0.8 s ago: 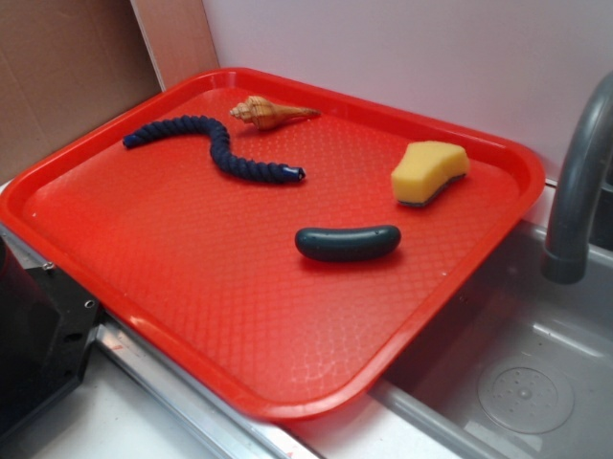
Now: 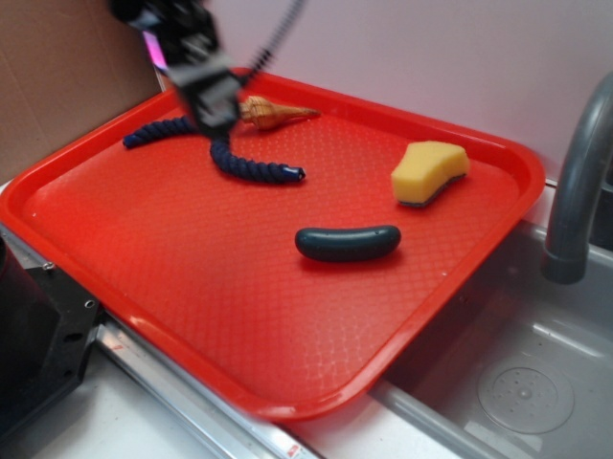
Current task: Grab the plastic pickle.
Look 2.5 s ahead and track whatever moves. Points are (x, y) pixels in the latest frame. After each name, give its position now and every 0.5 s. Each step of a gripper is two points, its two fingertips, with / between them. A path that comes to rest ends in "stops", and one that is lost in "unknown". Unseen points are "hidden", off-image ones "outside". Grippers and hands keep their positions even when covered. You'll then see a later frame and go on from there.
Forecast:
dark green plastic pickle: (348, 244) (348, 244) (348, 244) (325, 237) (255, 182) (113, 55)
black robot gripper: (222, 142)/(213, 126) (319, 265)/(309, 223) (343, 285)/(336, 239) (319, 284)/(315, 239) (262, 225)/(246, 186) (155, 77)/(105, 53)

